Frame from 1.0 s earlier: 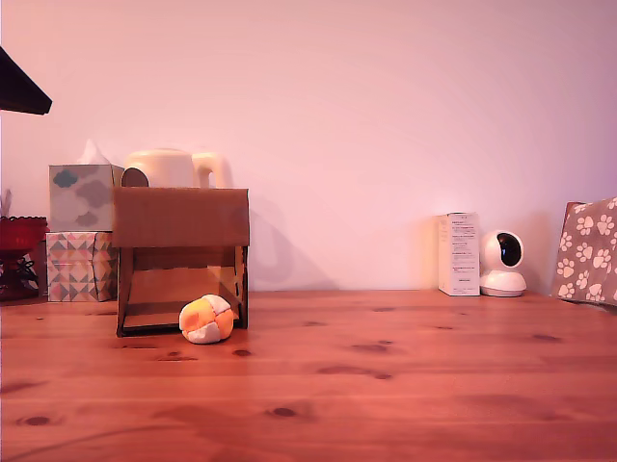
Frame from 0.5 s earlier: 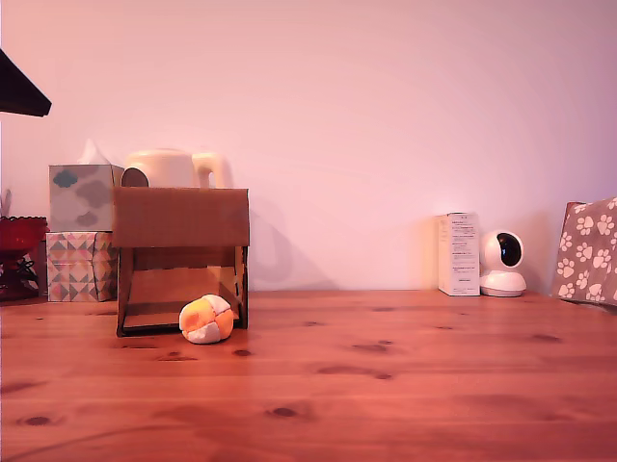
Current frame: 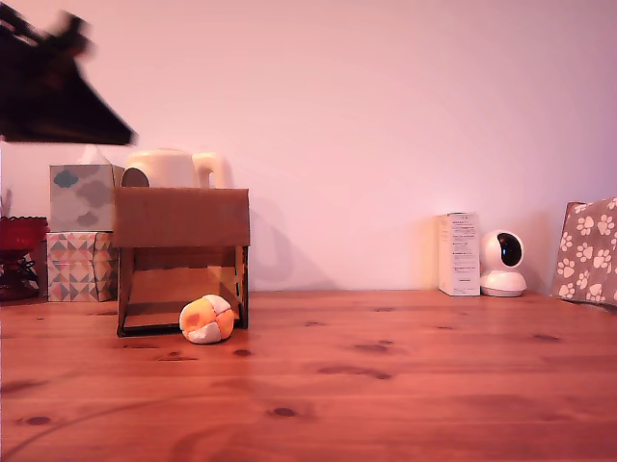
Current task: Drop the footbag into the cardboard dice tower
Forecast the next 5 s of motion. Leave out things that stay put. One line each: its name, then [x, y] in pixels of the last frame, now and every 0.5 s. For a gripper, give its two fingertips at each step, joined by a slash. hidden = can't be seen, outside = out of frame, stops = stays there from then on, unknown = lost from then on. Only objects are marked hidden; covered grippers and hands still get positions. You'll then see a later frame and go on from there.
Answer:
orange and white footbag: [206, 320] [206, 320] [206, 320] [206, 320] [206, 320] [206, 314] [206, 299] [198, 222] [180, 126] [162, 104] [192, 143]
black robot gripper: [129, 143]/[134, 134] [164, 250]/[179, 245] [166, 286]/[206, 278] [186, 282]/[244, 279] [184, 308]/[240, 307] [185, 315]/[233, 315] [189, 293]/[222, 293] [180, 216]/[211, 214] [166, 119]/[193, 119] [151, 99]/[174, 96] [181, 141]/[202, 139]

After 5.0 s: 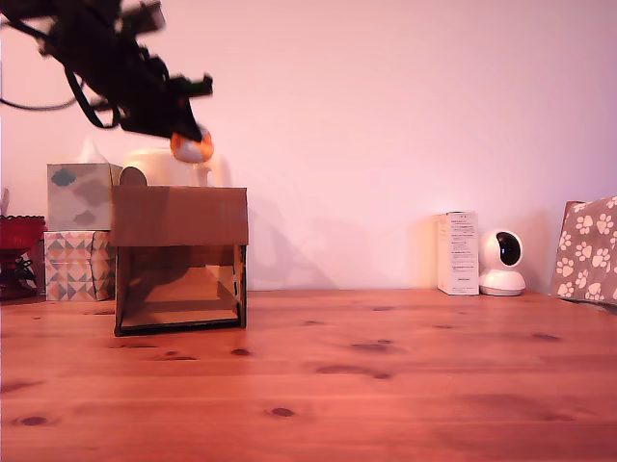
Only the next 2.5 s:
orange and white footbag: [192, 143] [185, 168] [203, 294] [206, 320] stops
black robot gripper: [181, 141]/[202, 139] [174, 164]/[196, 164] [163, 161]/[196, 159] [167, 144]/[179, 139] [136, 144]/[141, 140] [86, 179]/[91, 170]

